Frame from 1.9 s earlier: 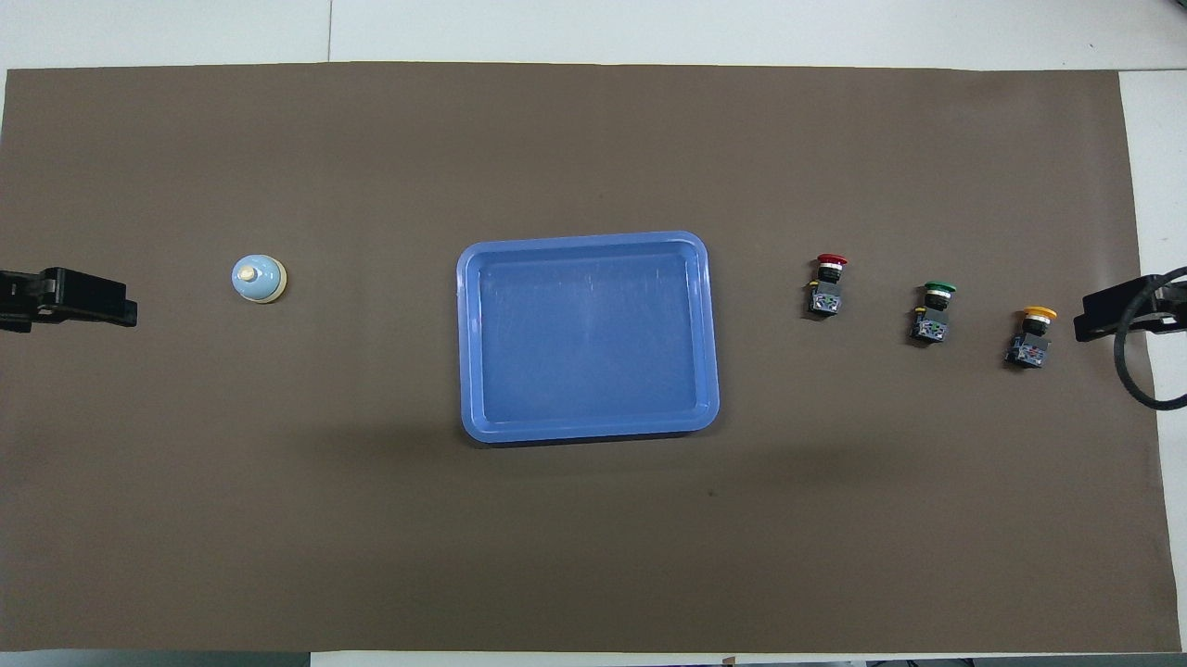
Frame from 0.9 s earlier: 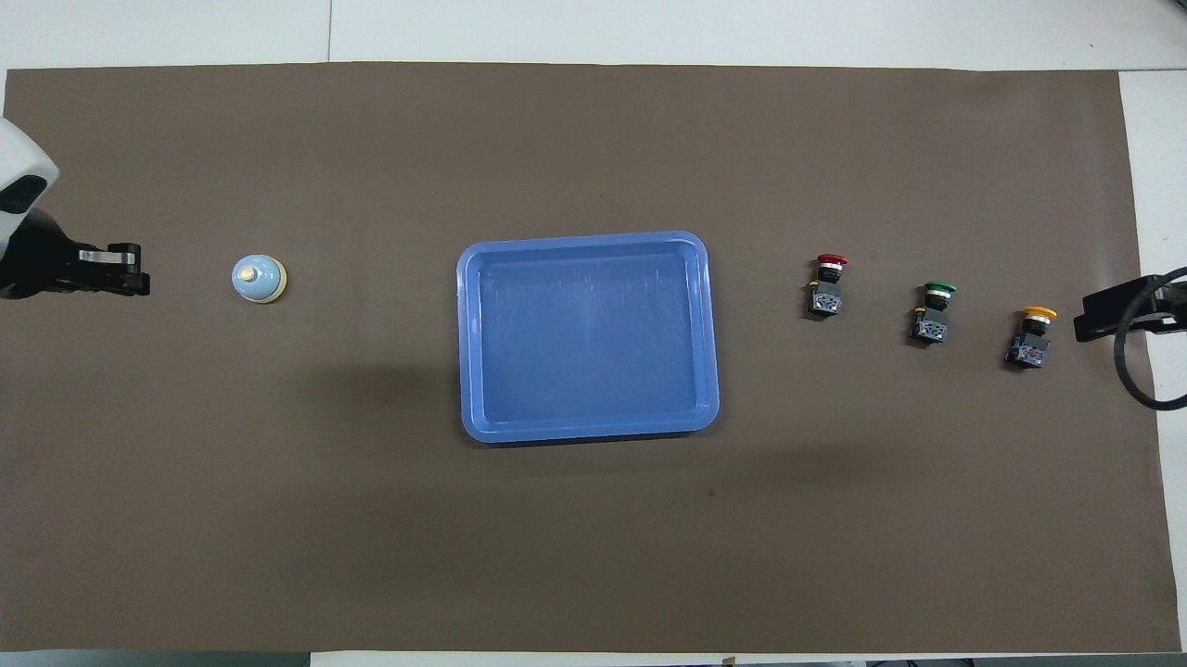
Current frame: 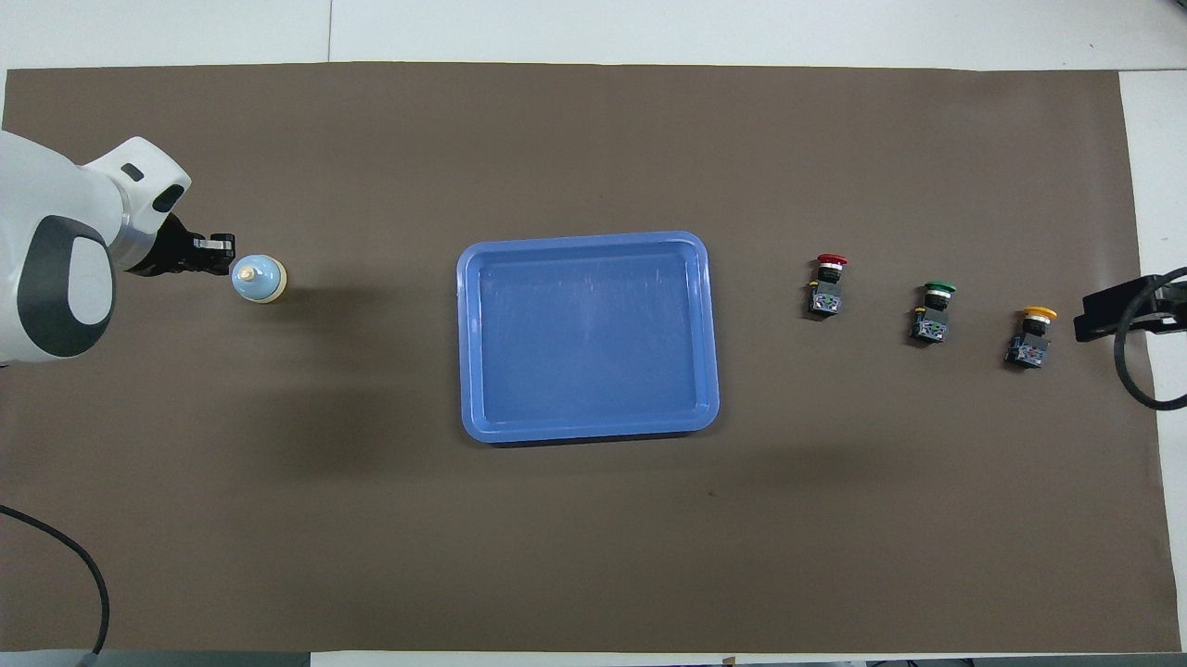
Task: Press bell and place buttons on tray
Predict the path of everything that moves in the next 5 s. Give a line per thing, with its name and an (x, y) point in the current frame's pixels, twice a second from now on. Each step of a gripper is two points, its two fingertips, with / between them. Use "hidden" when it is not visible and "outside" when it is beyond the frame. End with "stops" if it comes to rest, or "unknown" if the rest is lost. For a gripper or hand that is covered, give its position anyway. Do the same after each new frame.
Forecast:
robot's left gripper: (216, 263)/(216, 263) (220, 266)/(219, 266) (220, 261)/(220, 261) (226, 263)/(225, 264) (238, 270)/(238, 270) (230, 280)/(230, 280) (154, 306)/(91, 312) (99, 328)/outside (120, 311)/(19, 318) (144, 315)/(43, 319) (137, 317)/(36, 322)
robot's right gripper: outside/(1085, 328) outside/(1085, 328) outside/(1085, 328) outside/(1085, 328) outside/(1085, 328) outside/(1085, 328) outside/(1085, 328) (1185, 338)/(1080, 336) (1185, 339)/(1079, 337) (1154, 333)/(1052, 334) (1014, 341)/(925, 337)

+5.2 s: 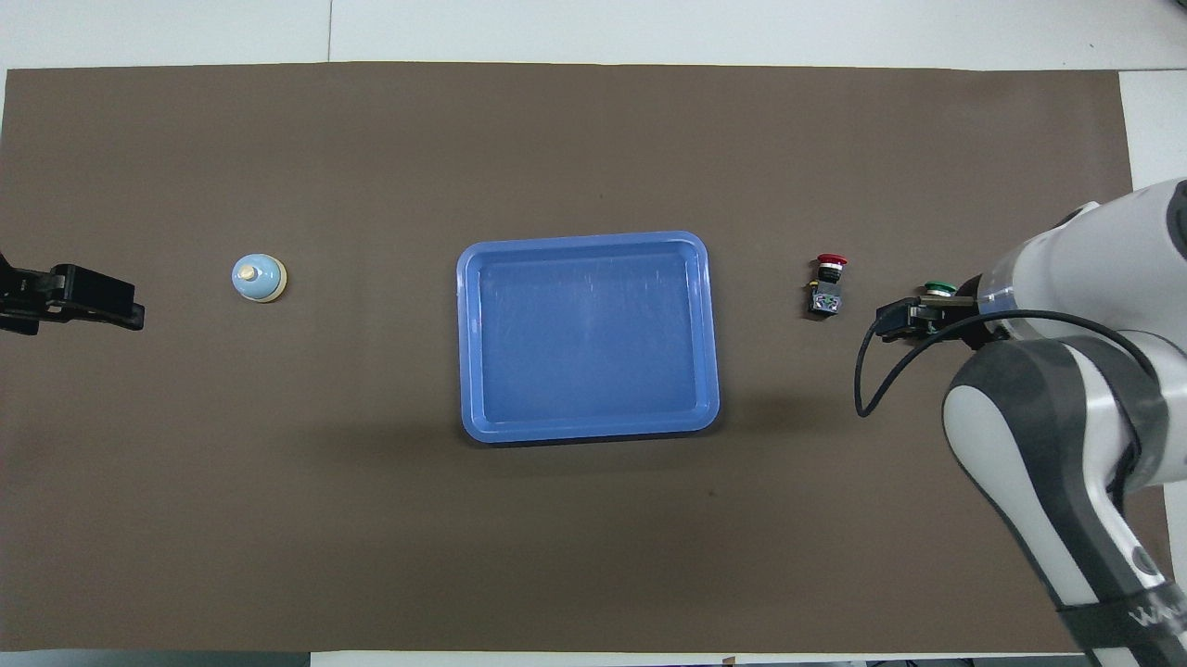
red push button: (827, 285) (827, 285) (827, 285) (827, 285) (827, 285) (827, 285) (829, 281) (762, 272) hidden (655, 328) hidden
robot's right gripper: (968, 338)/(886, 331) (896, 316)/(826, 309) (873, 309)/(808, 302) (857, 309)/(795, 304) (857, 304)/(798, 298) (853, 302)/(799, 295) (838, 295)/(811, 292) (789, 284)/(758, 280) (681, 325)/(652, 319) (671, 342)/(643, 337) (669, 352)/(635, 346)

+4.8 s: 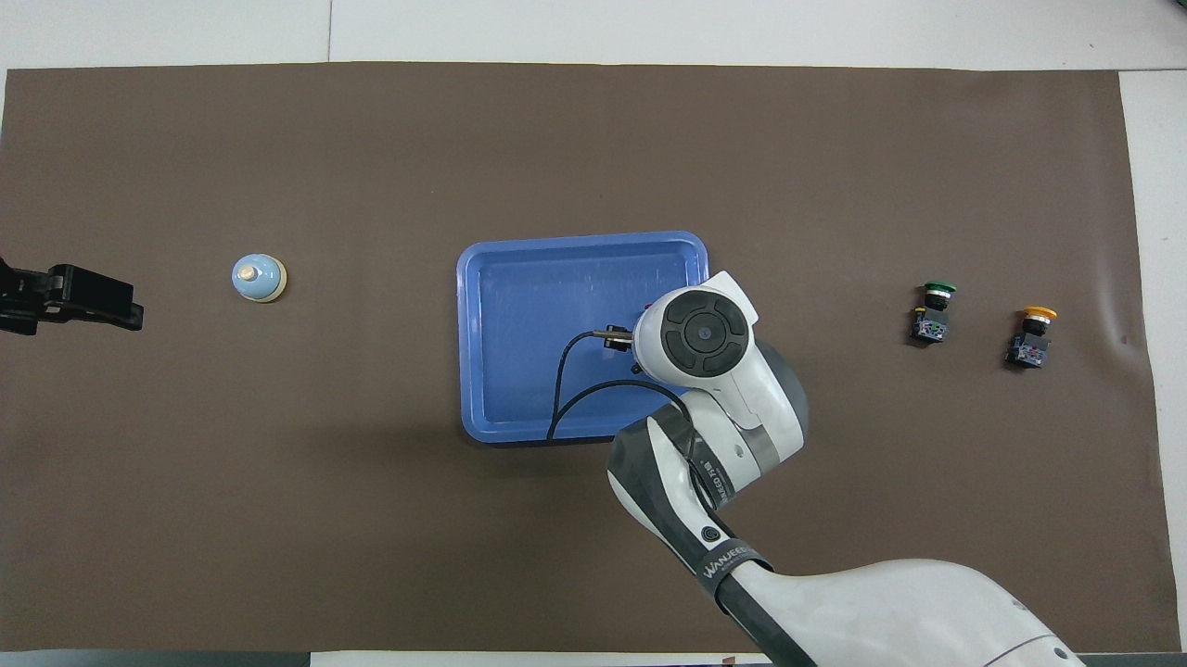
green push button: (933, 313) (933, 313) (933, 313) (933, 313) (933, 313) (933, 313) (933, 313) (926, 310) (880, 281) (751, 289) hidden
robot's right gripper: (667, 348)/(639, 344) (685, 354)/(626, 344) (778, 330)/(707, 316) (931, 315)/(857, 301) (973, 328)/(905, 314) (970, 328)/(906, 316) (949, 326)/(910, 319) (937, 325)/(909, 320) (901, 294)/(871, 292) (784, 292)/(753, 288) (638, 331)/(608, 326)

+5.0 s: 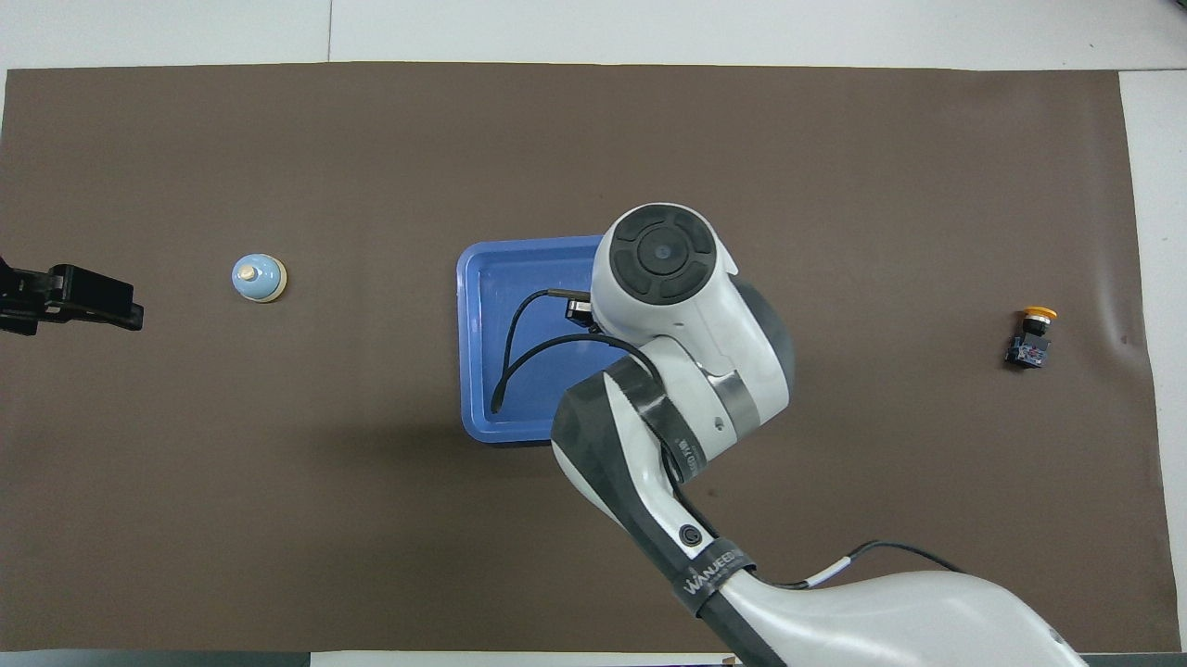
robot's right gripper: (647, 328)/(616, 323) (586, 350)/(558, 345) (591, 359)/(564, 355) (603, 360)/(557, 351) (679, 325)/(611, 304) (891, 291)/(810, 276) (1030, 292)/(951, 276) (1089, 337)/(1017, 313) (1078, 341)/(1011, 316) (1063, 353)/(1000, 326) (1052, 349)/(1003, 328)

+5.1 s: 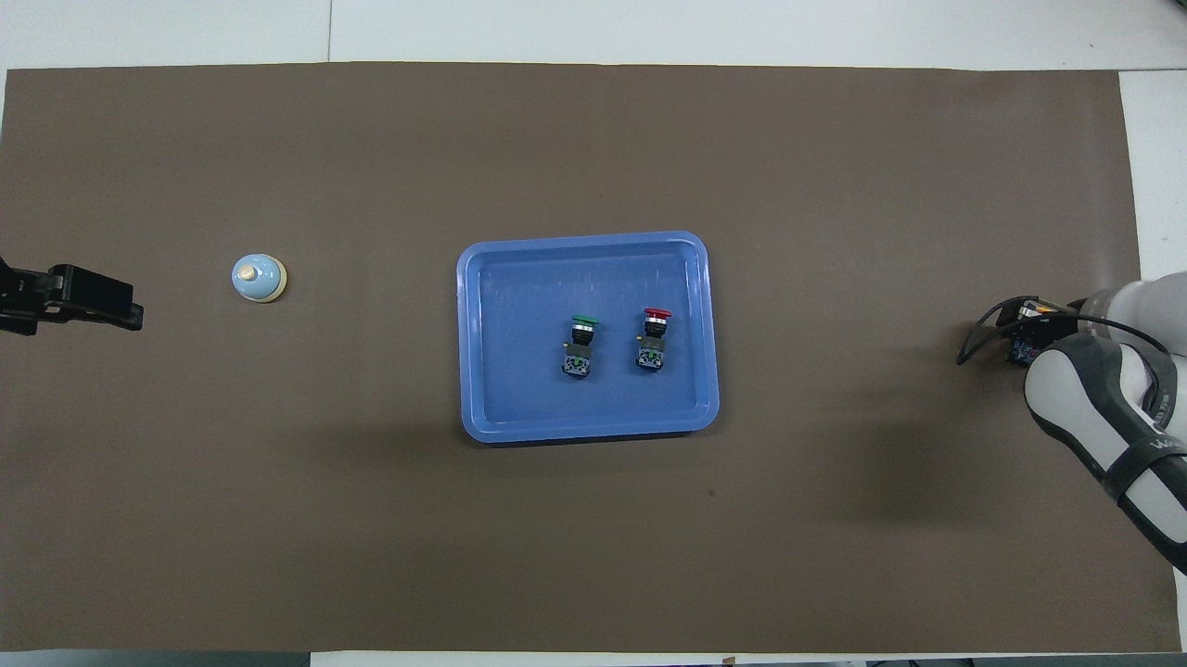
yellow push button: (1031, 335) (1005, 322) (912, 271) (706, 293) hidden hidden hidden (514, 354) stops
robot's right gripper: (1045, 345)/(1006, 329) (1015, 329)/(987, 319) (919, 278)/(889, 267) (718, 294)/(688, 282) (566, 339)/(537, 329) (527, 363)/(500, 356) (533, 356)/(503, 348) (575, 355)/(511, 331) (708, 297)/(633, 268) (862, 260)/(774, 238) (990, 246)/(895, 237)

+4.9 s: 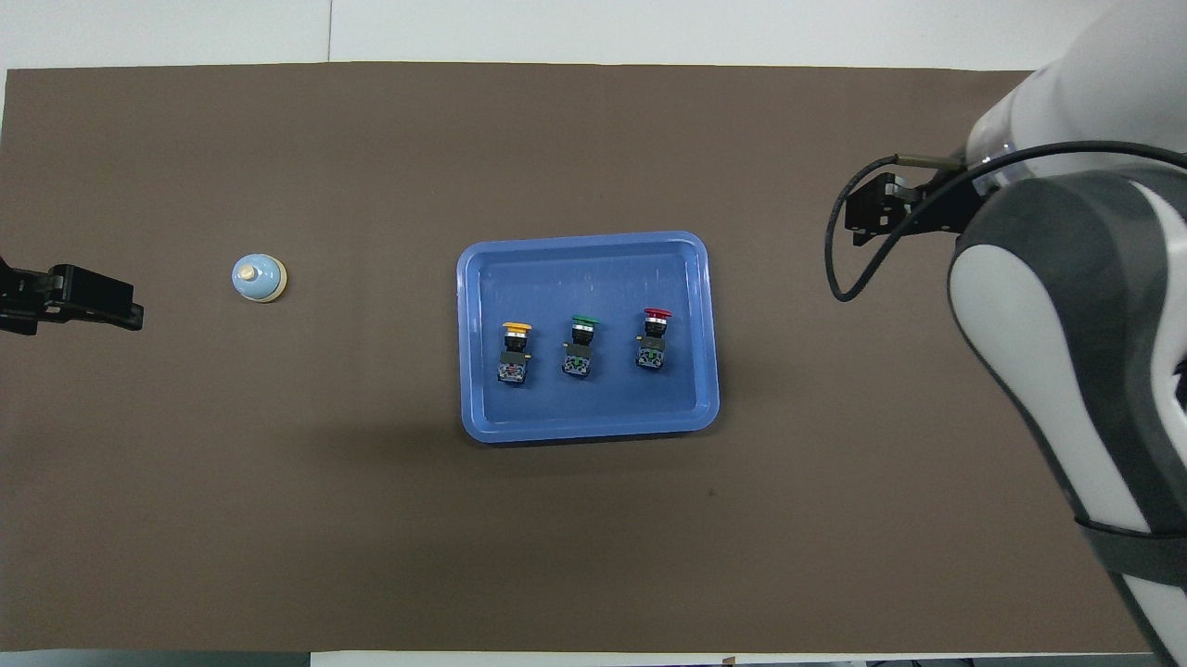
robot's left gripper: (126, 317)/(23, 323) (126, 317)/(23, 323) (126, 317)/(23, 323) (126, 317)/(23, 323) (122, 315)/(19, 321) (131, 300)/(84, 303) (170, 262)/(169, 262) (205, 240)/(205, 240) (223, 256)/(222, 256) (231, 263)/(230, 263) (242, 272)/(242, 272)
robot's right gripper: (957, 247)/(863, 235) (1080, 257)/(981, 259) (1154, 320)/(1050, 327) (1155, 316)/(1052, 323) stops

